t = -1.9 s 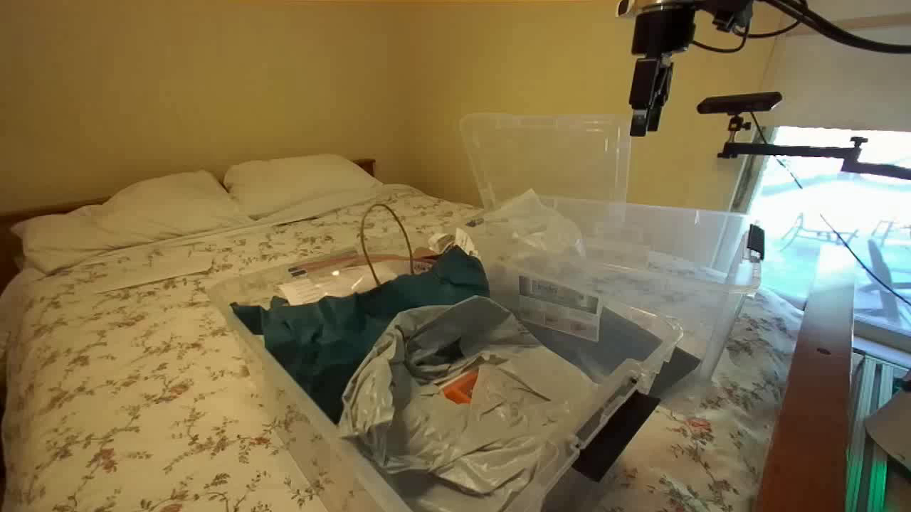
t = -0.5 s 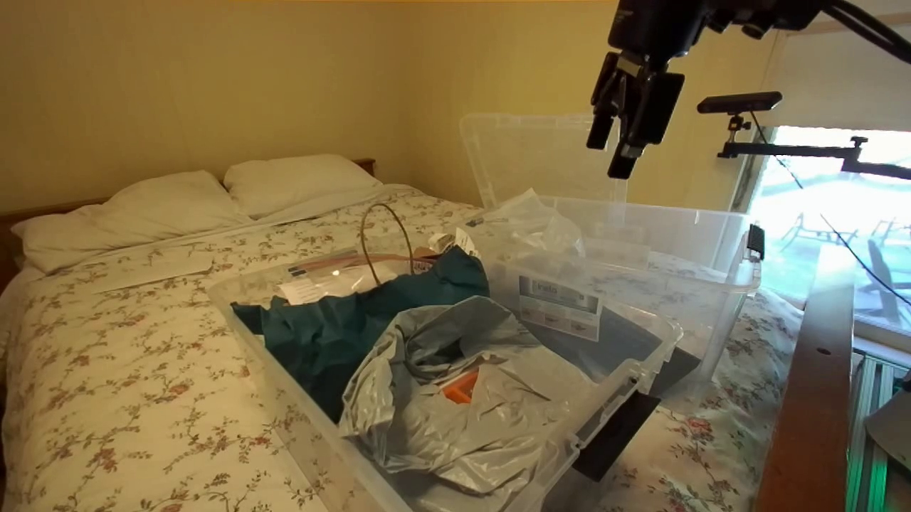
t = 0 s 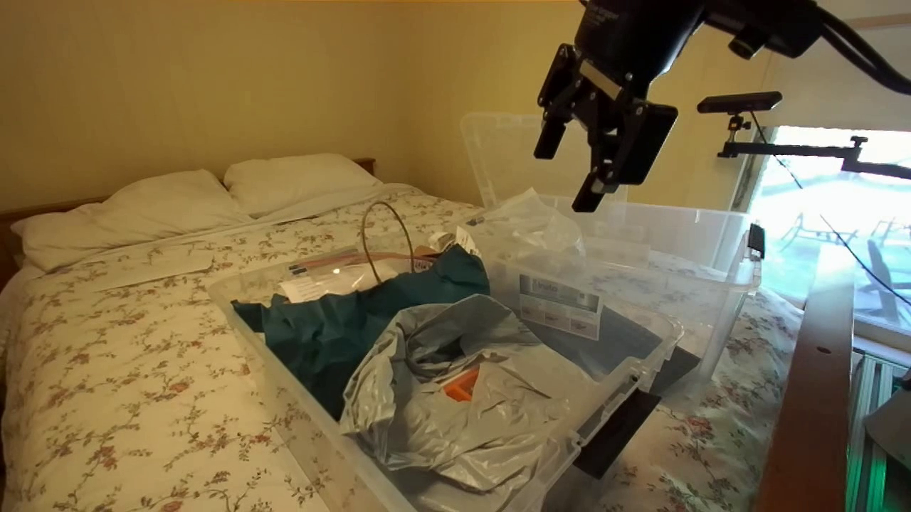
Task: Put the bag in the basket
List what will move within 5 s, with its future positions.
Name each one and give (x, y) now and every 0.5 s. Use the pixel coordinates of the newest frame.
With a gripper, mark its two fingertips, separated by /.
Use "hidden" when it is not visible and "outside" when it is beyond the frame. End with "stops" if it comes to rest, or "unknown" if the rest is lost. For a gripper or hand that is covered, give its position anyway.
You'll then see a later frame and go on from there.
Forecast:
gripper: (542, 156)/(577, 204) (540, 151)/(572, 200) (424, 172)/(462, 242) (333, 155)/(365, 219) (338, 158)/(370, 215) (364, 184)/(393, 229) (334, 191)/(356, 240) (312, 85)/(316, 118) (343, 117)/(370, 168) (376, 179)/(410, 222) (401, 190)/(433, 233)

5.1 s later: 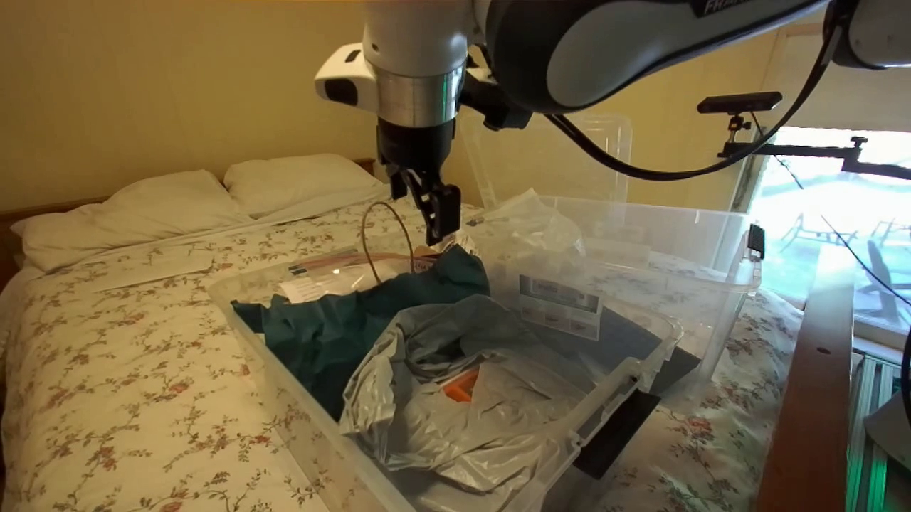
teal paper bag: (370, 338) (370, 338) (370, 338) (370, 337) (364, 323) (356, 298) (359, 264) (378, 219) (403, 178) (428, 136) (515, 108)
gripper: (400, 195)/(432, 239) (400, 199)/(431, 243) (379, 193)/(405, 239) (362, 185)/(382, 231) (343, 133)/(345, 185) (347, 64)/(338, 123) outside/(358, 59) outside outside outside outside

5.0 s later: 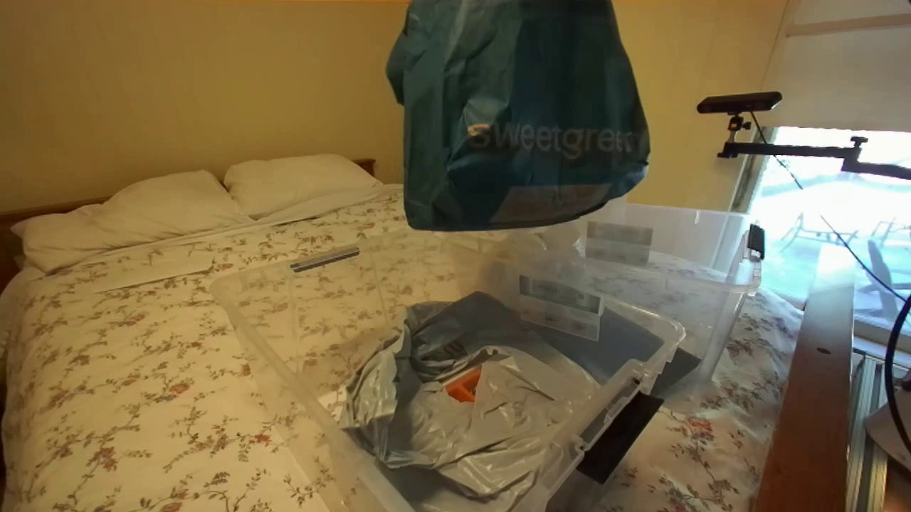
teal paper bag: (515, 108) (673, 91) (554, 128) (460, 155) (491, 137) (539, 114) (508, 130) (493, 146) (539, 156) (586, 167) (596, 195)

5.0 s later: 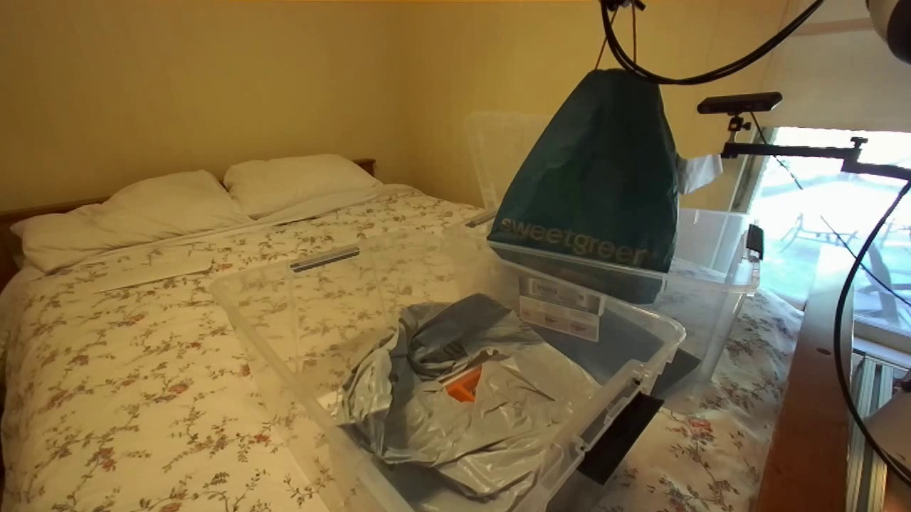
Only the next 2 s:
teal paper bag: (596, 195) (614, 234) (628, 260) stops
gripper: outside outside/(656, 45) (638, 86)/(615, 140) (610, 144)/(593, 187) (618, 41)/(601, 80)

